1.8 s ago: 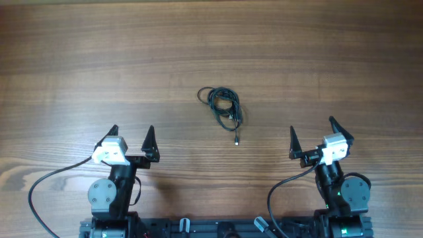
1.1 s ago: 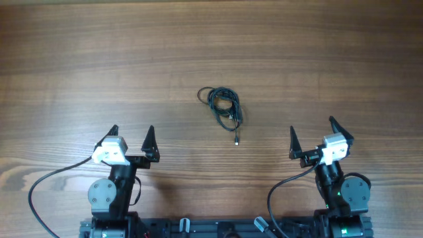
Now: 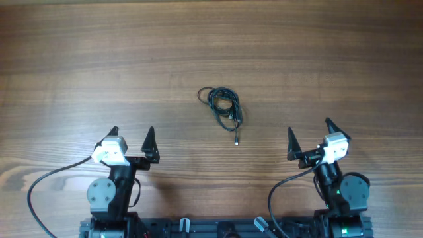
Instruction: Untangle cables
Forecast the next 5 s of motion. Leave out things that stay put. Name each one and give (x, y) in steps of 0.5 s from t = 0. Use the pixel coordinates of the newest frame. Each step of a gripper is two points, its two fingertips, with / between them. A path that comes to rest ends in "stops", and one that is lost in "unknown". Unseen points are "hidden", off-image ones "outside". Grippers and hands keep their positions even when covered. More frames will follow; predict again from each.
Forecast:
thin black cable: (225, 107) (225, 107) (225, 107) (225, 107) (225, 107) (225, 109) (237, 103) (254, 106) (256, 116) (258, 125) (255, 120)
thick black USB cable: (224, 103) (224, 103) (224, 103) (224, 103) (224, 103) (224, 105) (235, 97) (252, 99) (252, 111) (252, 123) (248, 122)
thin black cable: (221, 103) (221, 103) (221, 103) (222, 103) (222, 104) (223, 106) (235, 99) (252, 100) (252, 114) (252, 126) (252, 121)
robot's left gripper: (118, 128)/(151, 128) (118, 119)/(151, 117) (119, 119)/(152, 113) (136, 59)/(168, 54) (199, 90)/(220, 92) (212, 102)/(216, 103) (227, 90)/(228, 90) (244, 93)/(245, 93) (248, 93)/(248, 93) (233, 103)/(233, 103) (229, 98)/(229, 98)
robot's right gripper: (290, 128)/(325, 120) (292, 118)/(328, 112) (290, 102)/(325, 98) (285, 93)/(318, 89) (285, 91)/(318, 89) (285, 91)/(318, 89) (276, 94)/(304, 93) (264, 101)/(275, 102) (264, 113)/(267, 114) (283, 118)/(284, 118) (279, 115)/(283, 117)

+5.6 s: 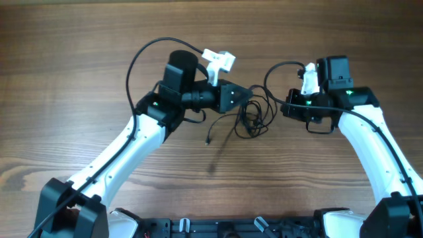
thin black cable: (252, 115) (242, 114) (232, 117) (233, 113) (239, 111) (250, 115) (245, 105) (242, 102) (241, 105) (240, 109) (260, 113)
thick black USB cable: (243, 120) (234, 118) (225, 120) (224, 119) (230, 122) (237, 125) (233, 121) (231, 121) (232, 124) (223, 115) (243, 115)
thin black cable: (251, 115) (240, 114) (229, 118) (229, 113) (234, 115) (246, 118) (241, 110) (236, 108) (236, 111) (230, 110) (255, 121)
robot's left gripper: (251, 94)/(251, 94) (239, 91)/(239, 91) (240, 92)/(240, 92) (224, 88)/(224, 88) (235, 89)/(235, 89) (220, 97)/(231, 96) (221, 106)/(229, 106) (223, 111)/(235, 115) (233, 115)/(245, 119) (223, 119)/(223, 119) (182, 97)/(195, 93)
robot's right gripper: (282, 108)/(282, 108) (265, 106)/(275, 109) (245, 108)/(259, 107) (247, 110)/(263, 104) (244, 105)/(259, 96) (275, 117)/(275, 117) (260, 115)/(260, 115) (245, 102)/(246, 103) (245, 103)/(245, 103) (257, 116)/(257, 116) (295, 128)/(295, 128)

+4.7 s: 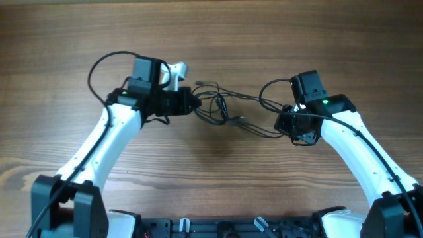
thin black cable: (239, 111) (262, 113) (261, 113) (261, 113) (261, 113) (260, 113) (264, 111) (270, 109) (269, 107) (242, 106) (242, 102)
thick black USB cable: (217, 108) (245, 117) (242, 117) (242, 117) (241, 117) (239, 118) (232, 114) (224, 108) (216, 104) (213, 108) (216, 114)
thin black cable: (227, 108) (257, 123) (255, 122) (255, 122) (253, 123) (250, 124) (245, 120) (239, 116) (233, 111) (226, 110) (226, 106)
robot's left gripper: (199, 103)/(200, 103) (189, 99)/(203, 97) (233, 107)/(252, 116) (245, 116)/(265, 126) (249, 125)/(267, 135) (253, 132)/(262, 137) (243, 131)/(245, 132) (211, 111)/(211, 111) (190, 92)/(191, 92) (188, 103)/(199, 101) (231, 112)/(246, 117)
robot's right gripper: (285, 130)/(285, 130) (287, 121)/(287, 121) (278, 120)/(278, 120) (278, 120)/(278, 120) (278, 120)/(278, 120) (277, 120)/(278, 120) (277, 120)/(277, 120) (303, 133)/(303, 133) (298, 107)/(298, 108) (257, 100)/(257, 100) (248, 92)/(249, 92)

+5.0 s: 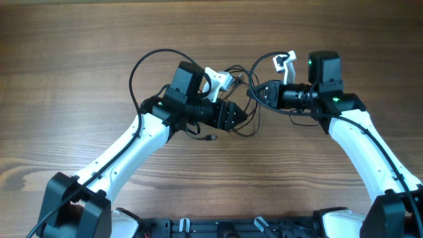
thin black cable: (226, 106) (226, 106) (226, 106) (225, 106) (225, 106) (226, 107) (226, 108) (226, 108) (223, 108) (217, 107) (213, 106)
robot's left gripper: (231, 112)/(246, 117) (236, 106)/(248, 111) (245, 119)/(256, 124) (246, 118)/(249, 120) (241, 118)/(249, 121) (237, 121)/(237, 121) (239, 122)/(252, 128) (250, 121)/(255, 124) (251, 124)/(252, 124) (227, 116)/(227, 116) (221, 115)/(221, 115)
robot's right gripper: (248, 92)/(249, 92) (246, 92)/(246, 92) (246, 91)/(246, 91) (246, 91)/(246, 91) (246, 92)/(246, 92) (249, 100)/(249, 100) (250, 95)/(250, 95) (249, 95)/(250, 95) (250, 96)/(250, 96) (255, 102)/(267, 108) (261, 97)/(271, 100)

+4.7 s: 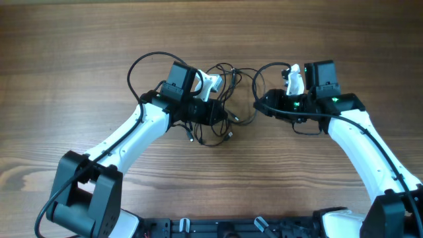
thin black cable: (241, 99) (243, 97) (248, 96) (301, 117) (339, 93) (365, 103) (378, 124) stops
thick black USB cable: (210, 116) (209, 116) (204, 115) (162, 105) (167, 109) (172, 112) stops
thin black cable: (215, 106) (212, 106) (207, 107) (135, 97) (154, 99) (169, 102) stops
robot's left gripper: (227, 116)/(227, 116) (214, 114)/(214, 114) (191, 111)/(191, 111) (105, 102)/(105, 102) (153, 95)/(153, 95) (172, 100)/(172, 100) stops
robot's right gripper: (257, 105)/(269, 108) (258, 96)/(267, 99) (281, 99)/(282, 99) (362, 124)/(362, 125) (390, 56)/(390, 56) outside (376, 59)/(395, 73) (362, 117)/(379, 133) (371, 124)/(386, 138) (378, 133)/(394, 148) (376, 142)/(378, 144)

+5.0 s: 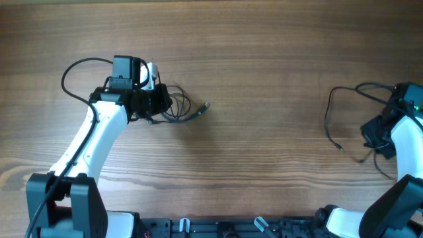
thin black cable: (379, 125) (368, 101) (361, 86) stops
thick black USB cable: (172, 112) (172, 112) (172, 113) (172, 113) (172, 113) (172, 113) (172, 113) (173, 113) (178, 112) (192, 111) (197, 111)
thin black cable: (170, 102) (170, 103) (170, 103) (170, 104) (170, 104) (170, 104) (170, 104) (170, 104) (179, 103) (199, 100) (208, 99)
robot's left gripper: (171, 102)/(172, 102) (171, 105)/(171, 105) (171, 104)/(171, 104) (172, 105)/(172, 105) (172, 105)/(172, 105) (172, 105)/(172, 105) (172, 105)/(172, 105) (172, 105)/(172, 105) (204, 88)/(204, 88) (200, 110)/(205, 110) (195, 111)/(196, 111)
robot's right gripper: (376, 142)/(378, 144) (382, 48)/(388, 65) (350, 110)/(359, 124) (339, 126)/(340, 128) (350, 124)/(350, 124) (335, 93)/(336, 94) (328, 108)/(329, 108) (353, 118)/(353, 118) (316, 106)/(316, 106) (265, 108)/(271, 110) (231, 104)/(244, 107)

